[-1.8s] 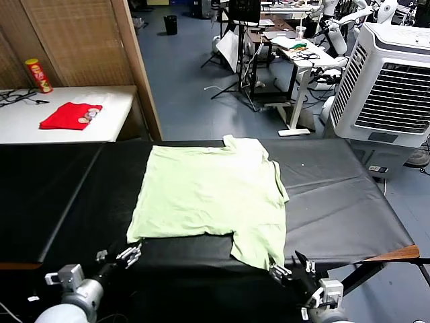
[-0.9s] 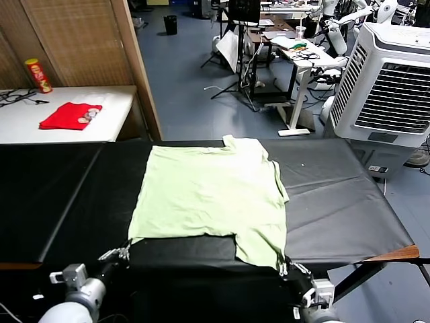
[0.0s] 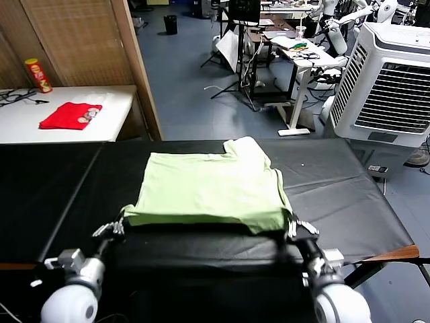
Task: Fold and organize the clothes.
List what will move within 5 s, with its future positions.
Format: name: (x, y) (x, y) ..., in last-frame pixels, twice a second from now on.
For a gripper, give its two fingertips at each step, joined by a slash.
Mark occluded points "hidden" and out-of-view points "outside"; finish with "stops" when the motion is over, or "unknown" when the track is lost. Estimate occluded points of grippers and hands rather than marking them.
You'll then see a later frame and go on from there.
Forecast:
light green shirt: (214, 188) (213, 184) (213, 183) (213, 184) (213, 187) (212, 199) (212, 210) stops
robot's left gripper: (125, 209)/(127, 209) (133, 193)/(135, 193) (126, 194)/(141, 195) (126, 216)/(148, 215) (134, 220)/(136, 220) (128, 234)/(130, 234) (121, 254)/(129, 255) (105, 226)/(133, 226) (124, 181)/(147, 180) (135, 177)/(156, 175) (146, 180)/(150, 180)
robot's right gripper: (285, 199)/(283, 199) (272, 180)/(270, 180) (282, 192)/(263, 196) (283, 209)/(269, 212) (283, 215)/(281, 215) (292, 233)/(290, 234) (298, 247)/(282, 249) (304, 193)/(278, 197) (284, 163)/(263, 165) (270, 166)/(250, 167) (256, 164)/(255, 164)

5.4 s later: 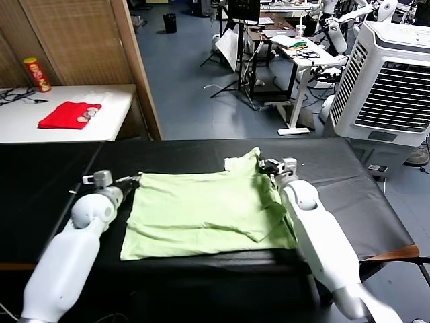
light green shirt: (212, 209) (210, 215) (210, 220) (211, 225) (211, 227) (211, 227) (211, 227) (210, 226) (204, 225) (189, 224) (175, 223)
robot's left gripper: (142, 175)/(143, 175) (132, 184)/(134, 184) (129, 217)/(131, 217) (127, 230)/(129, 230) (114, 224)/(138, 223) (125, 218)/(147, 215) (133, 216)/(135, 216) (128, 211)/(135, 211) (122, 226)/(144, 221) (135, 231)/(137, 230) (90, 215)/(93, 215)
robot's right gripper: (261, 156)/(259, 156) (275, 175)/(273, 176) (279, 201)/(277, 201) (280, 214)/(278, 215) (302, 191)/(278, 195) (287, 191)/(266, 194) (278, 195)/(275, 196) (284, 195)/(271, 197) (294, 194)/(270, 197) stops

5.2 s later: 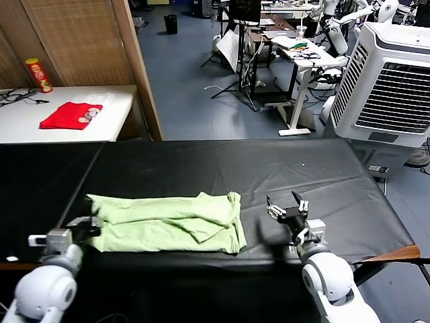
light green shirt: (169, 223) (191, 222) (201, 222) (203, 222) (204, 223) (204, 223) (204, 223) (172, 216) (117, 206) (103, 199) (130, 210)
robot's left gripper: (97, 211)/(100, 211) (182, 209)/(185, 208) (215, 212)/(217, 212) (224, 212)/(239, 209) (174, 203)/(199, 202) (165, 211)/(188, 209) (161, 219)/(179, 211) (167, 217)/(169, 216) (110, 204)/(113, 204) (81, 171)/(84, 172) (166, 204)/(173, 206)
robot's right gripper: (292, 193)/(268, 196) (295, 197)/(270, 199) (293, 198)/(267, 200) (282, 197)/(257, 201) (247, 202)/(225, 211) (261, 195)/(236, 204) (261, 193)/(236, 202) (263, 193)/(237, 202) (267, 196)/(241, 203) (265, 198)/(239, 205) (260, 205)/(235, 212)

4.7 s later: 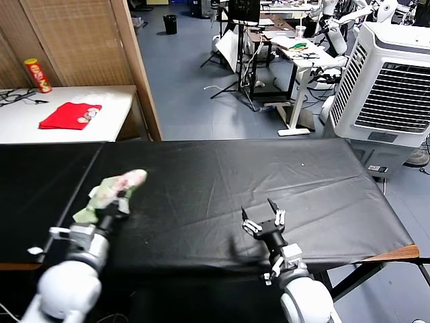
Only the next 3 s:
light green shirt: (107, 198) (144, 218) (158, 215) (172, 212) (183, 210) (191, 209) (193, 209)
robot's left gripper: (116, 183)/(119, 184) (178, 207)/(197, 212) (164, 205)/(192, 211) (153, 207)/(181, 210) (143, 213)/(171, 216) (133, 226)/(161, 227) (116, 255)/(145, 256)
robot's right gripper: (268, 200)/(242, 207) (245, 213)/(221, 220) (205, 218)/(184, 222) (190, 211)/(187, 212) (241, 190)/(233, 198) (285, 200)/(259, 213) (307, 254)/(277, 257)

